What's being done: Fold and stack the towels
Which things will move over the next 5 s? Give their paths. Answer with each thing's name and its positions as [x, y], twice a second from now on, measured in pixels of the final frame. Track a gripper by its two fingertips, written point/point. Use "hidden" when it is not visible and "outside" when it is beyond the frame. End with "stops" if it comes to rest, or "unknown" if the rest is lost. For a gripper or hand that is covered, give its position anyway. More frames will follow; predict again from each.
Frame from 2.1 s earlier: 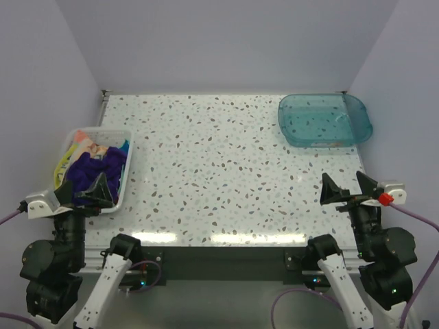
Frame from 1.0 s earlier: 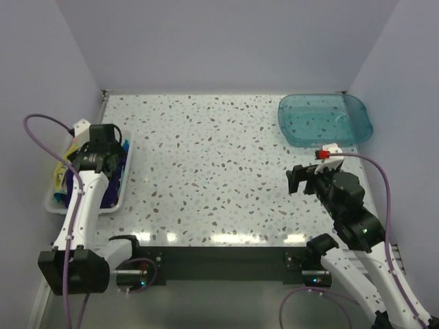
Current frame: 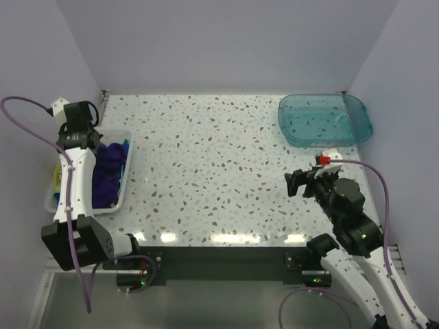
purple towel: [97, 173] [179, 104] [222, 133] [224, 193] [224, 193] [220, 191] [211, 185] [216, 201] [218, 214] stops
robot's left gripper: [88, 141]/[88, 141] [166, 54]/[166, 54] [191, 142]/[201, 143] [185, 171]/[202, 174] [200, 173]/[217, 179] [191, 200]/[199, 202] [183, 188]/[185, 188] [197, 221]/[206, 226] [210, 204]/[223, 213] [221, 183]/[234, 190] [233, 181]/[243, 186]
robot's right gripper: [285, 173]/[310, 166] [289, 163]/[316, 155] [284, 164]/[310, 156] [267, 175]/[287, 173] [276, 181]/[284, 182] [272, 176]/[272, 176] [255, 147]/[255, 147] [270, 178]/[280, 179] [259, 172]/[270, 172] [258, 183]/[267, 184] [256, 188]/[264, 190]

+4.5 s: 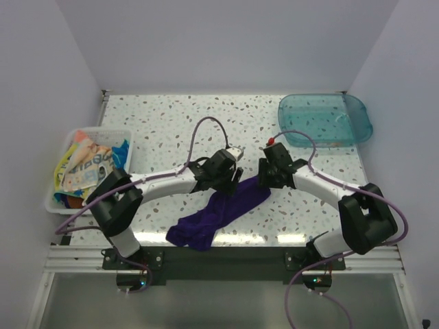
robot's left gripper: [222, 183]/[235, 190] [234, 181]/[243, 186] [239, 181]/[239, 181] [235, 186]/[235, 186] [212, 201]/[212, 201] [201, 193]/[210, 192] [205, 183]/[217, 183] [204, 183]/[216, 183] [206, 175]/[217, 175] [208, 177]/[217, 177] [195, 177]/[205, 177]
robot's right gripper: [258, 184]/[267, 185] [256, 188]/[264, 190] [259, 191]/[259, 191] [254, 185]/[254, 185] [236, 165]/[240, 165] [227, 154]/[238, 153] [229, 161]/[238, 161] [234, 161]/[234, 161] [241, 158]/[241, 158] [241, 165]/[248, 165] [218, 163]/[229, 162]

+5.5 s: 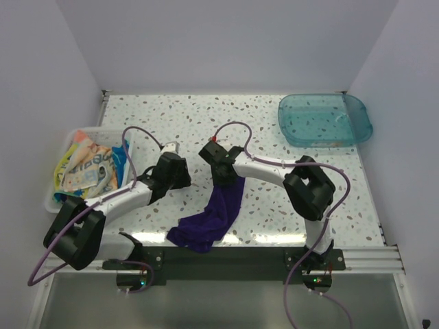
purple towel: [215, 210] [215, 210] [218, 210] [232, 208] [234, 208] [234, 208] [233, 207] [228, 205] [224, 203] stops
robot's left gripper: [179, 180]/[190, 178] [180, 181]/[191, 179] [183, 183]/[194, 182] [197, 178]/[209, 178] [225, 164]/[236, 167] [234, 175]/[245, 179] [229, 179]/[231, 179] [193, 186]/[197, 186] [185, 171]/[202, 173] [200, 163]/[212, 166] [205, 165]/[212, 168]
robot's right gripper: [219, 183]/[227, 182] [220, 184]/[222, 184] [242, 184]/[242, 184] [280, 205]/[282, 205] [286, 179]/[295, 182] [276, 177]/[285, 180] [279, 178]/[280, 178] [268, 166]/[268, 166] [265, 159]/[265, 159] [266, 163]/[266, 163] [267, 167]/[267, 167]

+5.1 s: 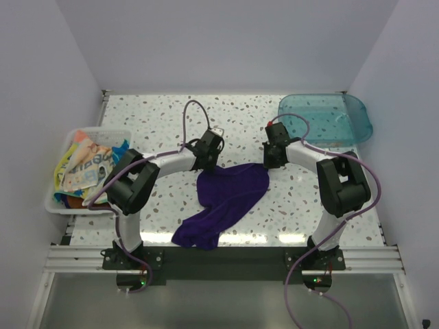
purple towel: [224, 204] [223, 192] [217, 142] [214, 96] [218, 112] [220, 146] [221, 148] [222, 147] [222, 156] [222, 161] [222, 163]
robot's left gripper: [207, 165]/[212, 167] [201, 159]/[201, 159] [189, 105]/[189, 105] [162, 45]/[162, 45] [140, 60]/[140, 60] [169, 59]/[169, 59] [183, 87]/[183, 87] [183, 102]/[183, 102] [184, 121]/[184, 121] [184, 135]/[184, 135] [183, 139]/[183, 139]
robot's right gripper: [267, 167]/[267, 167] [265, 164]/[265, 164] [259, 102]/[259, 102] [276, 55]/[276, 55] [300, 67]/[300, 67] [280, 61]/[280, 61] [257, 83]/[257, 82] [256, 104]/[256, 104] [262, 117]/[262, 117] [263, 137]/[263, 137] [266, 140]/[266, 140]

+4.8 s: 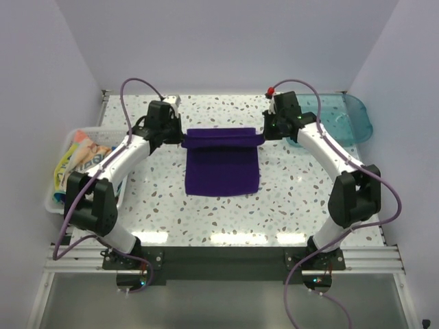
purple towel: [222, 162] [222, 164] [222, 166] [222, 167] [222, 168] stops
robot's left gripper: [183, 137]/[183, 137] [184, 165]/[184, 165] [185, 178]/[185, 178] [184, 159]/[184, 159] [184, 167]/[184, 167] [185, 188]/[188, 188] [174, 192]/[190, 190] [182, 177]/[196, 177] [193, 182]/[204, 186] [197, 195]/[206, 199] [197, 201]/[206, 206]
robot's right gripper: [264, 137]/[264, 137] [263, 163]/[263, 163] [262, 173]/[262, 173] [263, 161]/[263, 161] [266, 163]/[266, 163] [265, 182]/[265, 182] [258, 190]/[267, 190] [252, 172]/[260, 170] [246, 173]/[255, 170] [245, 183]/[253, 180] [248, 192]/[254, 190]

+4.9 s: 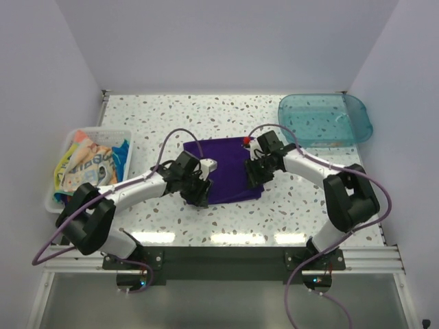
purple towel: [223, 171] [223, 172] [223, 172] [223, 172] [223, 172] [223, 172] [223, 172] [223, 172] [222, 171] [221, 154] [220, 149]
robot's left gripper: [199, 200]/[207, 205] [189, 198]/[200, 200] [184, 204]/[189, 203] [188, 202]/[190, 201] [189, 203]/[191, 202] [186, 206]/[191, 205] [188, 205]/[192, 205] [190, 205]/[190, 205] [184, 167]/[184, 167] [180, 106]/[180, 106] [180, 89]/[180, 89]
robot's right gripper: [247, 188]/[253, 185] [253, 202]/[260, 201] [258, 193]/[267, 194] [258, 194]/[264, 196] [259, 196]/[266, 198] [262, 197]/[262, 197] [262, 197]/[262, 197] [262, 198]/[262, 198] [263, 164]/[263, 164] [256, 104]/[256, 104] [252, 86]/[252, 86]

